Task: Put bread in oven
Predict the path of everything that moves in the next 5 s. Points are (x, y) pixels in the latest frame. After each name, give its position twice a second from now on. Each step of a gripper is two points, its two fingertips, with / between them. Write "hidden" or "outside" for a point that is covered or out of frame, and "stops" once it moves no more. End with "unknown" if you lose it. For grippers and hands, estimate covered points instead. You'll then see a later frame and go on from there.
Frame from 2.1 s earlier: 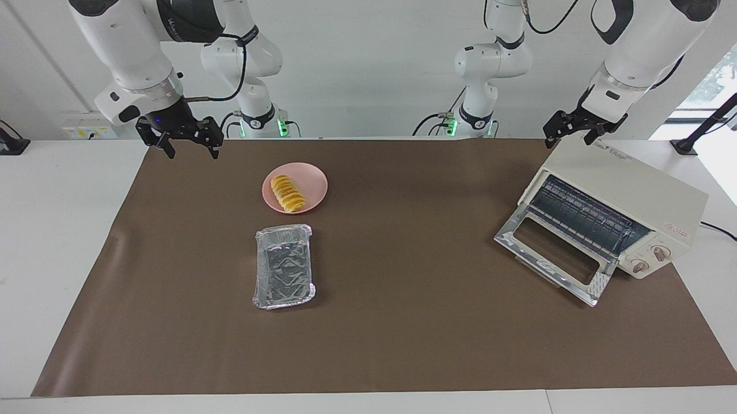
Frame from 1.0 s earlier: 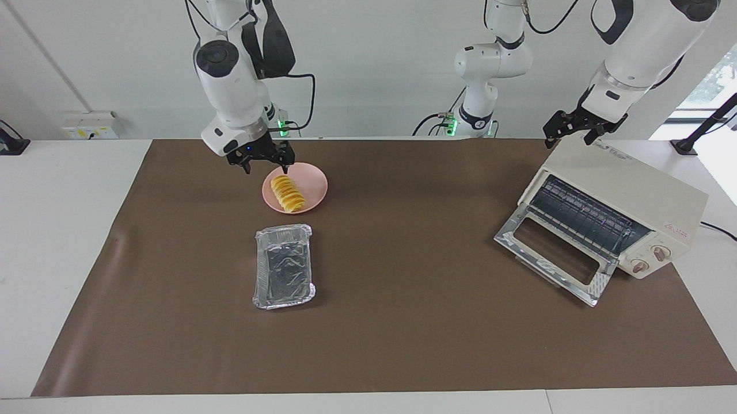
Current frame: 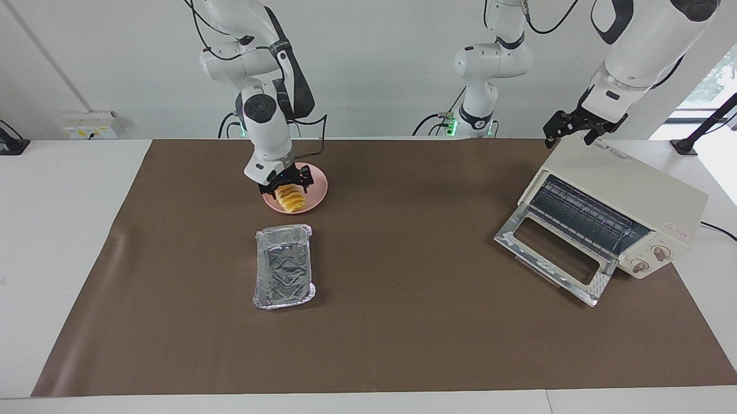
yellow ridged bread: (288, 193) (290, 194) (290, 187) (270, 208) (271, 235) (291, 267) (294, 272) stops
robot's right gripper: (276, 197)/(304, 192) (281, 199)/(299, 196) (288, 191)/(293, 190) (269, 207)/(272, 206) (277, 259)/(281, 258) (291, 274)/(295, 274) (286, 274)/(299, 274) (266, 271)/(299, 269) (242, 274)/(275, 271) (250, 268)/(272, 267) (268, 268)/(269, 268)

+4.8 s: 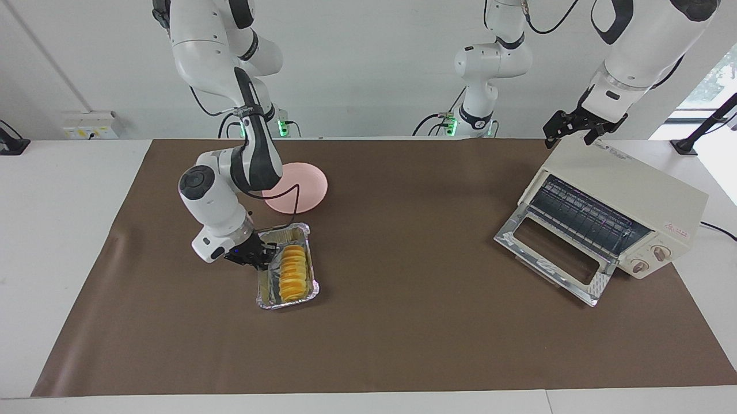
yellow ridged bread: (294, 273) (304, 276) (385, 255) (398, 256) stops
aluminium foil tray: (287, 266) (300, 268) (383, 248) (396, 249) stops
robot's left gripper: (551, 146)/(587, 142) (551, 146)/(587, 142) (551, 146)/(587, 142) (551, 146)/(587, 142) (551, 146)/(587, 142) (551, 146)/(587, 142) (551, 147)/(587, 143) (533, 158)/(571, 158) (419, 204)/(457, 205) (373, 247)/(408, 248) (361, 253)/(394, 254)
robot's right gripper: (259, 268)/(266, 267) (299, 264)/(299, 264) (362, 245)/(363, 245) (370, 249)/(370, 249) (364, 250)/(375, 249) (317, 225)/(351, 220) (237, 182)/(276, 179) (187, 170)/(227, 166) (186, 172)/(226, 169) (165, 172)/(206, 171) (167, 172)/(207, 171)

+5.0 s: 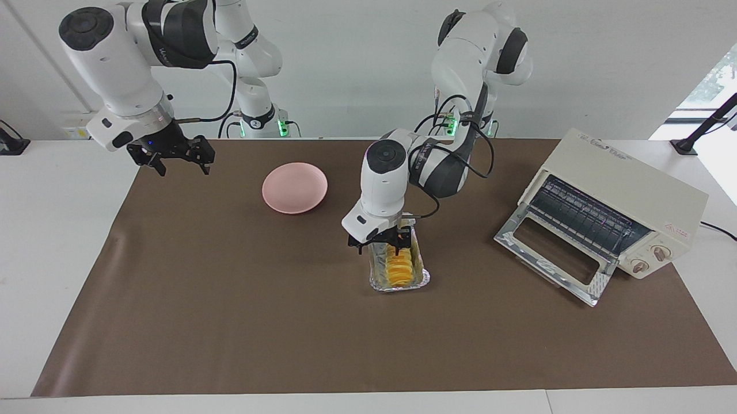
yellow ridged bread: (398, 259) (398, 259) (398, 259) (396, 259) (429, 264) (510, 265) (552, 249) (577, 229) (583, 224) (587, 219) (588, 214)
aluminium foil tray: (395, 251) (395, 251) (394, 251) (393, 251) (428, 257) (506, 258) (547, 243) (575, 225) (582, 220) (585, 216) (586, 213)
robot's left gripper: (361, 253)/(394, 254) (357, 253)/(383, 254) (363, 253)/(378, 254) (367, 251)/(368, 251) (403, 256)/(403, 256) (483, 265)/(483, 265) (535, 250)/(536, 249) (569, 242)/(569, 241) (577, 239)/(578, 239) (578, 234)/(578, 234) (575, 226)/(575, 225)

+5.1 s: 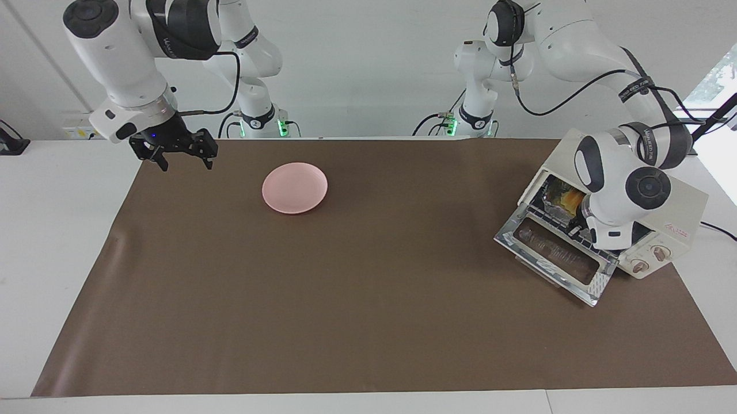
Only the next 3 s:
robot's left gripper: (574, 225)/(574, 225) (567, 234)/(586, 219) (575, 236)/(606, 217) (566, 214)/(602, 206) (565, 163)/(603, 160) (568, 159)/(606, 158) (563, 148)/(602, 147)

